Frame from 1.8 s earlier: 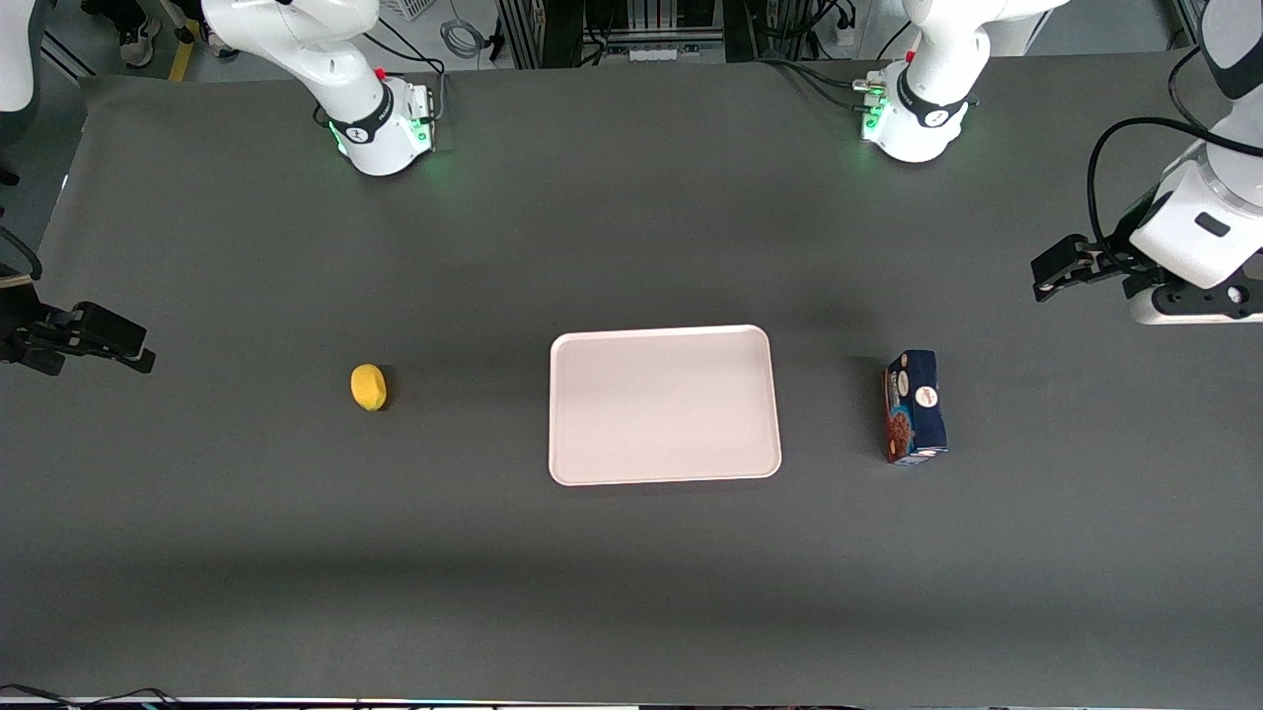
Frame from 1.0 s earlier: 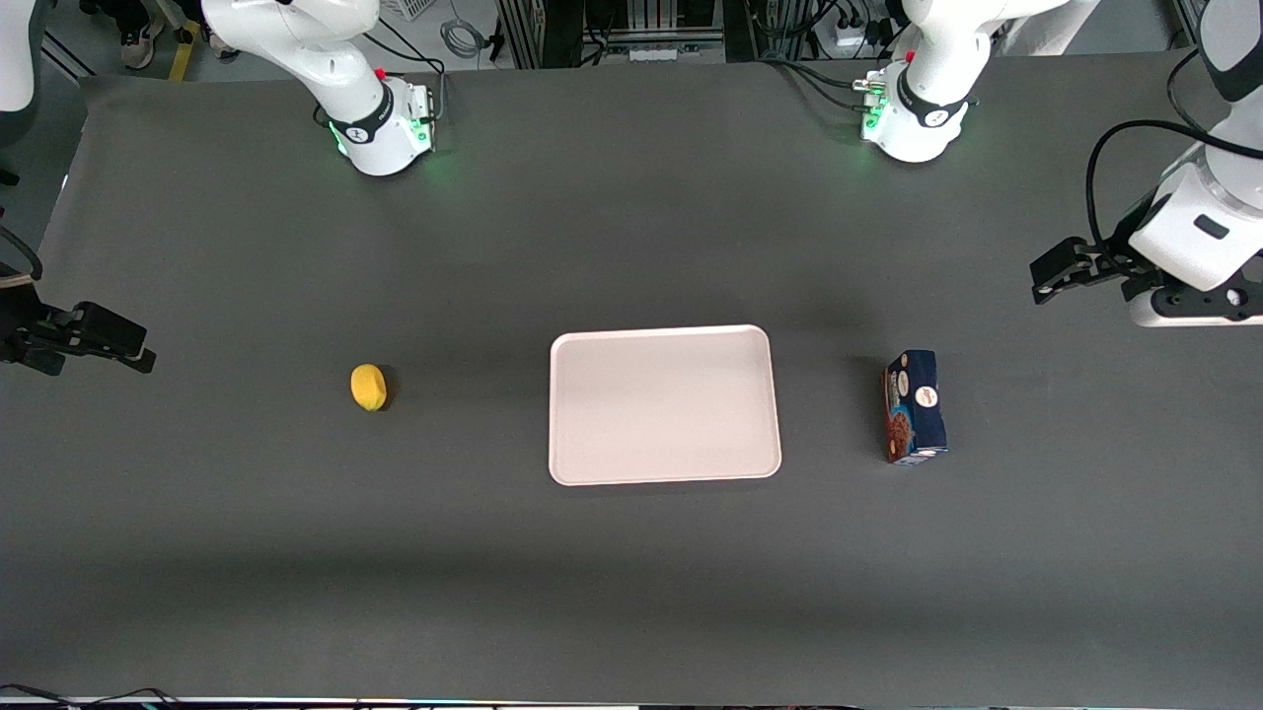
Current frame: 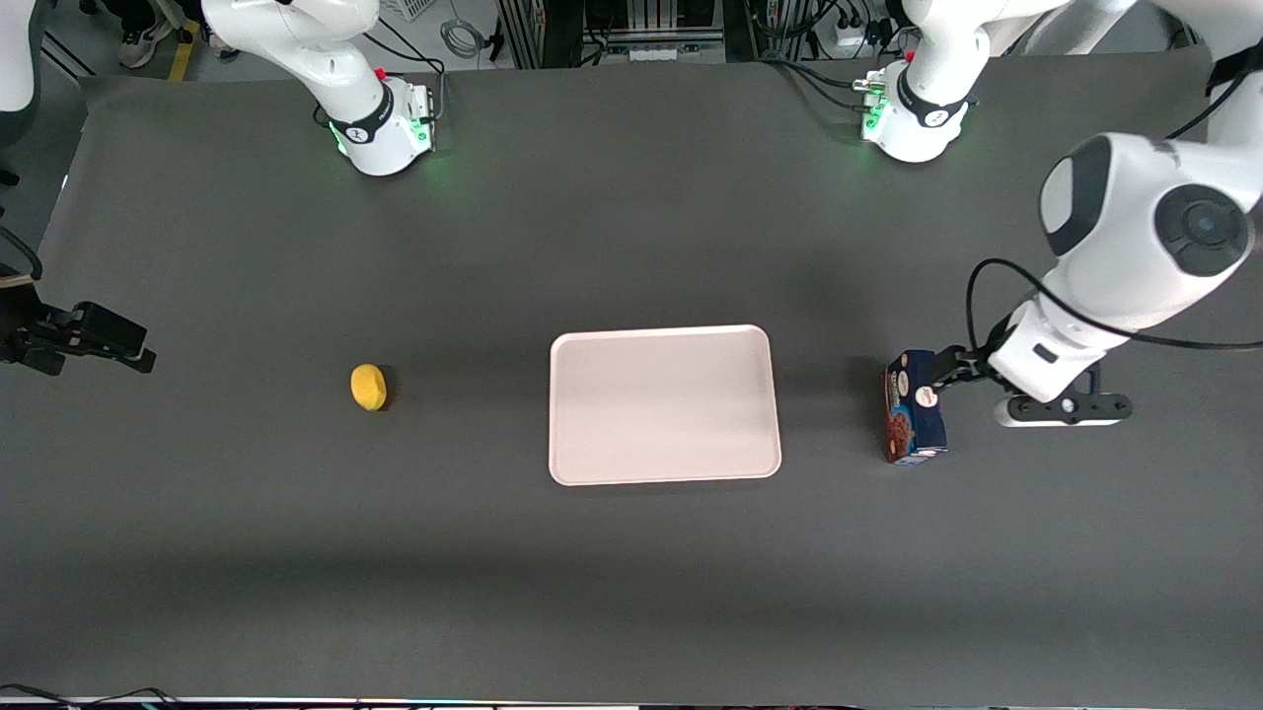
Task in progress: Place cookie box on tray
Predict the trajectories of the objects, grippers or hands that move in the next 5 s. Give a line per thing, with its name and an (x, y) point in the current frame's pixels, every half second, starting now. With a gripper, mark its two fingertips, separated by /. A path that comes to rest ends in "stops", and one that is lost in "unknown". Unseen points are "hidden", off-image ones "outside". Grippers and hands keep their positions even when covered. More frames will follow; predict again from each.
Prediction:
blue cookie box: (914, 406) (914, 406) (914, 406) (914, 406) (914, 406) (912, 408) (926, 407) (970, 386) (925, 365) (835, 370) (761, 385)
right gripper: (931, 385)/(1002, 381) (900, 400)/(961, 398) (892, 406)/(949, 404) (885, 410)/(938, 408) (890, 409)/(931, 407) (895, 408)/(928, 406) (911, 407)/(945, 405) (959, 386)/(997, 383) (914, 365)/(957, 361) (817, 367)/(857, 365) (740, 383)/(775, 381)

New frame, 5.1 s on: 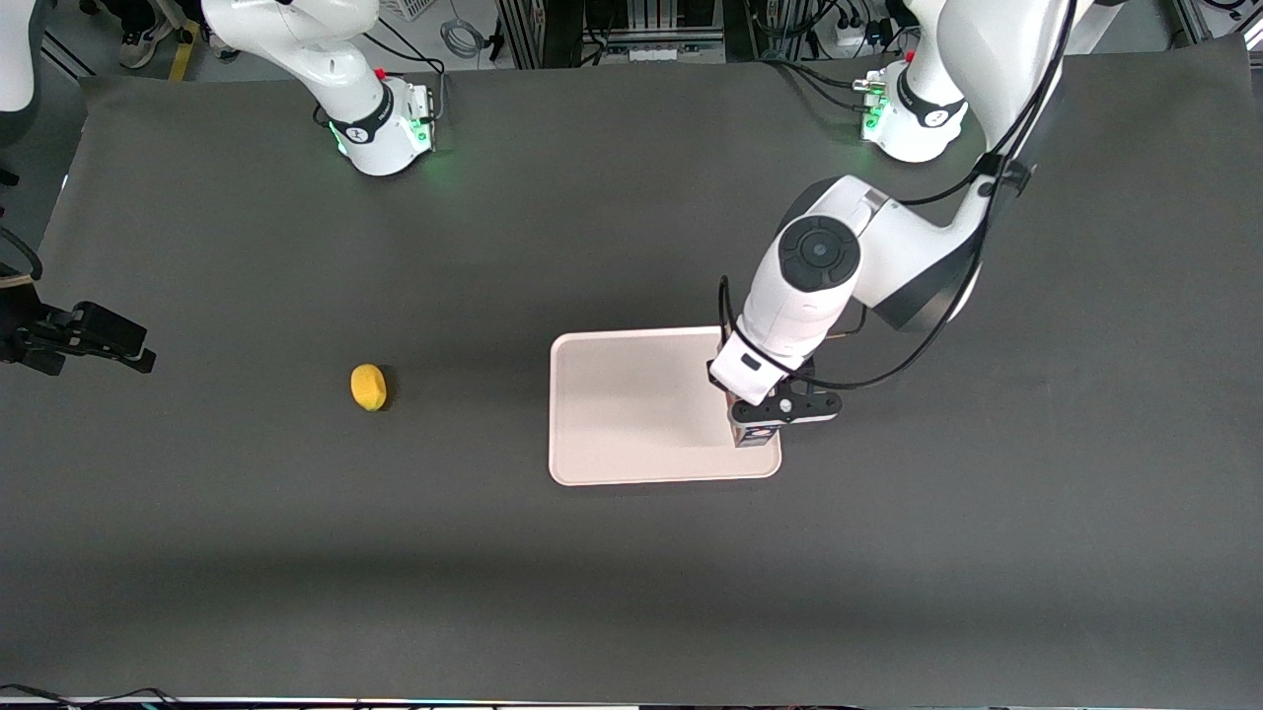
blue cookie box: (752, 391) (736, 404) stops
right gripper: (732, 389)/(766, 387) (720, 404)/(752, 402) (714, 408)/(746, 406) (708, 411)/(750, 409) (698, 413)/(759, 411) (703, 416)/(766, 413) (766, 415)/(835, 411) (918, 394)/(1004, 389) (1038, 354)/(1130, 345) (1059, 313)/(1148, 303) (1058, 304)/(1147, 294)

